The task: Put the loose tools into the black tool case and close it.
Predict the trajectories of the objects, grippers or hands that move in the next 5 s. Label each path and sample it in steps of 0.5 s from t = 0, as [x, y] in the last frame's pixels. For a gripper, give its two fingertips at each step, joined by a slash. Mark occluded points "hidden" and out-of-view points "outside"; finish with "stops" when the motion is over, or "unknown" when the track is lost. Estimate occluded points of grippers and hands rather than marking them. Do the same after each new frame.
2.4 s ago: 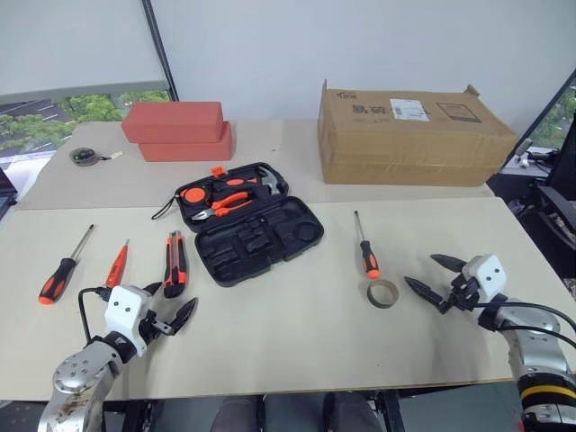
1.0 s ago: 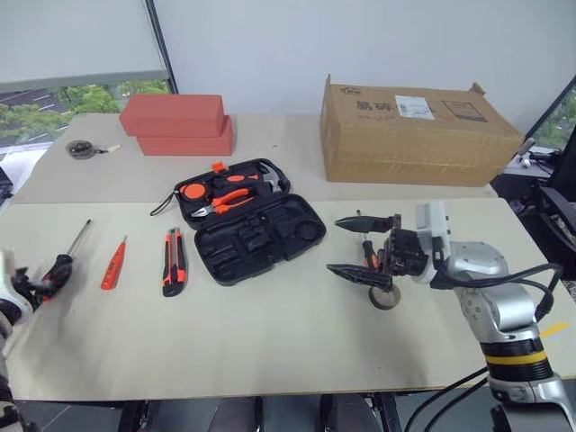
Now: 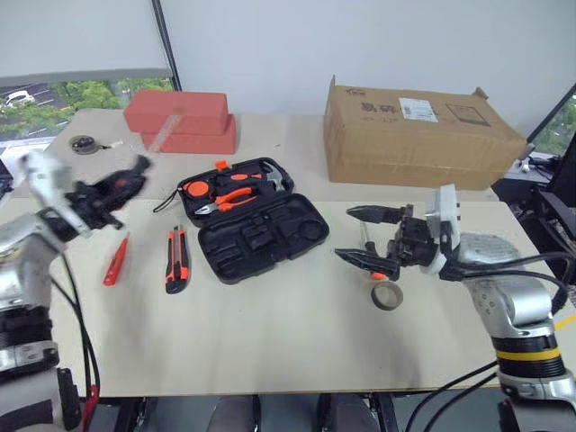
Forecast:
black tool case: [255, 220] [247, 221] [249, 221] [247, 219] [246, 219] [246, 221] [246, 222] [246, 221] [243, 220] [236, 222] [228, 222]
large orange and black screwdriver: [144, 160] [222, 214] [232, 221] [232, 221] [233, 221] [236, 224] [236, 225] [235, 224] [233, 223] [224, 229] [214, 232]
small orange and black screwdriver: [370, 246] [363, 244] [365, 245] [363, 244] [363, 244] [362, 245] [360, 244] [359, 240] [361, 220] [300, 219] [254, 216]
orange voltage tester pen: [116, 261] hidden hidden hidden [111, 264] [114, 265] [115, 266] [113, 266] [111, 266] [104, 268] [96, 270]
orange and black utility knife: [177, 260] [170, 263] [173, 261] [172, 262] [171, 262] [174, 263] [175, 264] [173, 264] [170, 264] [163, 266] [157, 268]
roll of dark tape: [387, 295] [380, 292] [382, 292] [380, 292] [380, 292] [380, 292] [380, 292] [380, 292] [378, 290] [372, 288] [365, 286]
left gripper: [138, 169]/[147, 178] [212, 216]/[217, 222] [221, 221]/[226, 227] [221, 195]/[237, 220] [221, 210]/[234, 226] [227, 222]/[234, 229] [232, 221]/[237, 236] [236, 221]/[237, 256] [227, 222]/[231, 264] [172, 227]/[191, 262] [133, 231]/[164, 261]
right gripper: [346, 212]/[334, 250] [370, 218]/[351, 253] [376, 213]/[355, 248] [376, 212]/[355, 247] [377, 216]/[355, 250] [380, 222]/[358, 254] [382, 232]/[361, 257] [375, 239]/[362, 255] [372, 228]/[364, 238] [310, 219]/[308, 230] [260, 213]/[261, 224]

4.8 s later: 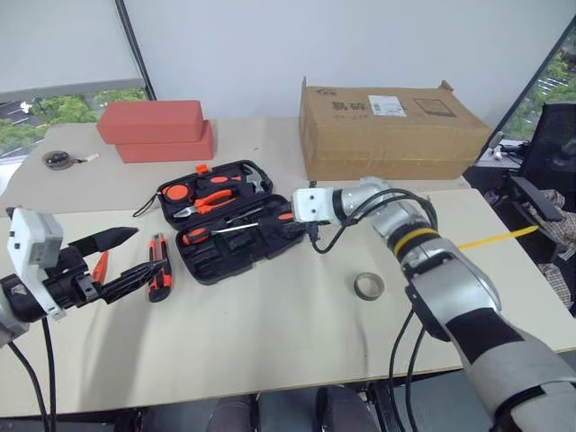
black tool case: [231, 222] [228, 222] [227, 223] [226, 223] [238, 218] [261, 220] [273, 232] [273, 232] stops
large orange and black screwdriver: [219, 232] [214, 232] [213, 232] [212, 232] [222, 227] [242, 226] [254, 238] [253, 240] stops
small orange and black screwdriver: [263, 218] [254, 216] [253, 215] [252, 216] [262, 215] [285, 224] [299, 239] [297, 239] stops
left gripper: [139, 229]/[167, 261] [128, 229]/[159, 259] [127, 227]/[159, 256] [136, 225]/[166, 254] [146, 229]/[173, 258] [160, 232]/[184, 261] [166, 229]/[188, 259] [166, 228]/[186, 259] [162, 233]/[184, 263] [112, 258]/[144, 272] [69, 280]/[104, 279]
right gripper: [274, 213]/[275, 225] [261, 192]/[261, 221] [270, 188]/[271, 231] [283, 220]/[285, 253] [290, 231]/[291, 254] [302, 251]/[303, 261] [310, 256]/[309, 264] [296, 227]/[294, 232] [278, 237]/[276, 243] [272, 218]/[268, 242] [268, 200]/[262, 242]

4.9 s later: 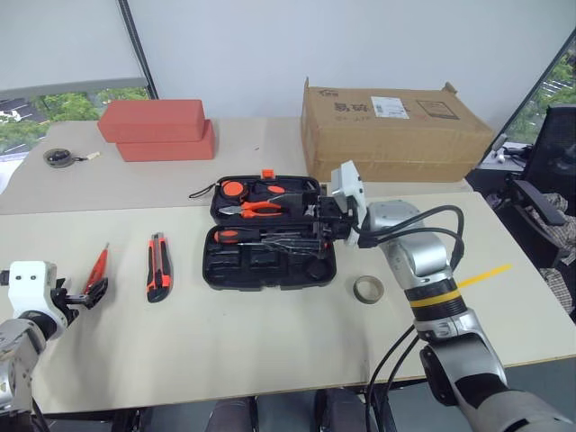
orange voltage tester pen: [97, 271] [88, 271] [112, 219] [230, 196] [270, 218] [264, 237] [254, 248] [251, 250] stops
left gripper: [66, 280]/[107, 278] [81, 283]/[94, 282] [104, 227]/[117, 231] [215, 203]/[221, 209] [253, 221]/[256, 227] [249, 236]/[252, 244] [239, 245]/[241, 254] [233, 244]/[236, 257] [242, 232]/[247, 259] [255, 234]/[257, 240] [217, 223]/[229, 230]
right gripper: [267, 200]/[261, 241] [272, 203]/[265, 244] [278, 199]/[270, 239] [332, 201]/[318, 236] [372, 203]/[353, 235] [378, 204]/[358, 235] [373, 206]/[354, 237] [370, 207]/[351, 239] [366, 207]/[348, 239] [361, 207]/[343, 239] [346, 211]/[330, 246]

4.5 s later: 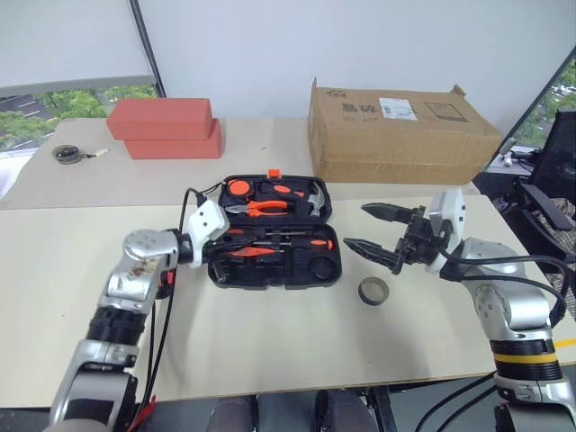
orange and black utility knife: [165, 266] [162, 267] [160, 269] [168, 265] [165, 266] [167, 256] [223, 250] [257, 263] [261, 267] stops
left gripper: [255, 234]/[257, 240] [217, 223]/[229, 230] [180, 212]/[201, 220] [153, 265]/[193, 263] [152, 273]/[186, 271] [162, 263]/[179, 263] [210, 254]/[222, 264] [236, 263]/[244, 277] [238, 264]/[243, 277] [255, 236]/[251, 270] [281, 229]/[283, 264]
right gripper: [361, 207]/[343, 239] [346, 211]/[330, 246] [330, 215]/[317, 252] [309, 212]/[302, 251] [301, 209]/[295, 249] [307, 209]/[301, 248] [338, 216]/[328, 253] [354, 218]/[341, 255] [360, 215]/[344, 251] stops

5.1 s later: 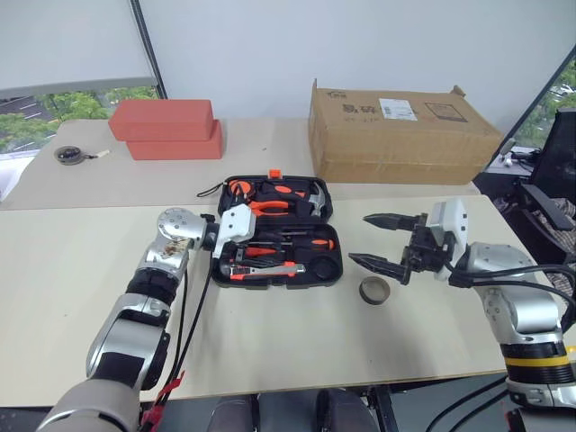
roll of dark tape: [375, 291] [377, 291] [378, 291] [380, 290] [378, 290] [376, 290] [375, 290] [376, 290] [379, 290] [366, 269] [336, 246]
left gripper: [283, 237]/[280, 264] [285, 240]/[283, 261] [287, 243]/[287, 258] [288, 247]/[289, 257] [285, 256]/[287, 263] [284, 256]/[285, 263] [283, 247]/[284, 261] [273, 242]/[268, 277] [266, 242]/[258, 291] [262, 242]/[258, 291] [252, 238]/[252, 285]
right gripper: [363, 219]/[347, 255] [363, 221]/[349, 257] [364, 222]/[350, 258] [365, 223]/[350, 259] [365, 223]/[351, 258] [366, 221]/[350, 257] [370, 234]/[354, 269] [374, 265]/[362, 298] [374, 287]/[367, 308] [359, 273]/[355, 280] [330, 246]/[325, 256]

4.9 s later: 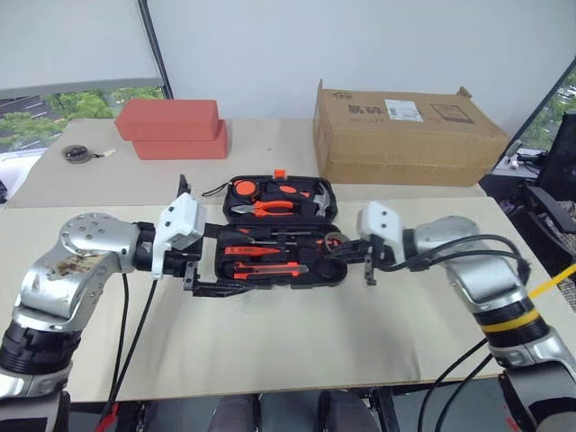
black tool case: [280, 232] [279, 232] [278, 232] [275, 233] [270, 233] [267, 233] [266, 234] [261, 237] [252, 244] [253, 245] [259, 250]
large orange and black screwdriver: [260, 239] [259, 239] [258, 239] [256, 239] [249, 241] [247, 241] [246, 242] [240, 246] [233, 252] [234, 253] [237, 261]
small orange and black screwdriver: [304, 239] [303, 238] [302, 238] [300, 239] [295, 239] [292, 239] [292, 240] [286, 247] [280, 254] [281, 255] [286, 258]
orange voltage tester pen: [256, 250] [255, 250] [254, 250] [252, 252] [246, 253] [243, 254] [242, 255] [235, 259] [227, 266] [228, 267] [233, 276]
orange and black utility knife: [264, 270] [263, 270] [262, 269] [260, 270] [255, 273] [252, 274] [251, 274] [243, 279] [234, 287] [236, 289] [246, 297]
roll of dark tape: [337, 244] [332, 253] [327, 262] [324, 267] [318, 268] [316, 267] [315, 269] [308, 277] [301, 286] [302, 287] [312, 287]
left gripper: [255, 240]/[254, 288] [239, 231]/[244, 273] [223, 221]/[234, 257] [200, 202]/[221, 220] [205, 199]/[218, 205] [214, 201]/[221, 207] [215, 203]/[221, 210] [206, 202]/[213, 215] [200, 206]/[206, 215] [201, 208]/[207, 216] [195, 216]/[201, 223]
right gripper: [330, 248]/[326, 257] [329, 235]/[319, 252] [327, 222]/[313, 247] [329, 200]/[317, 216] [321, 195]/[317, 202] [317, 197]/[313, 204] [319, 199]/[316, 206] [324, 201]/[322, 205] [318, 207]/[315, 211] [311, 210]/[309, 215] [310, 208]/[308, 213]

